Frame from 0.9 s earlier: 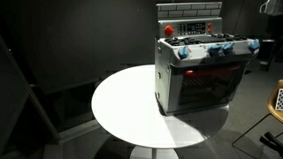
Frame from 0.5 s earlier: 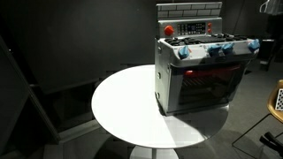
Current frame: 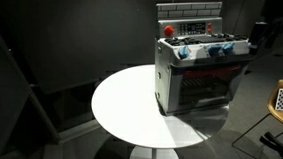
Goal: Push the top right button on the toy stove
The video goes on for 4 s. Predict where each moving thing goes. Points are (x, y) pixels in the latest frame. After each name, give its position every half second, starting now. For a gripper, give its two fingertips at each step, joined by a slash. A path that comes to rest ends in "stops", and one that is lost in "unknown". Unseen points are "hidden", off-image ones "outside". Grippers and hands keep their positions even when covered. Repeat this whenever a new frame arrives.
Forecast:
black robot gripper: (251, 52)/(268, 47) (240, 28)/(257, 21) (229, 24)/(245, 17) (218, 22)/(234, 15) (212, 23)/(227, 17) (209, 24)/(223, 18) (211, 24)/(227, 17) (220, 23)/(238, 15) (231, 22)/(250, 15)

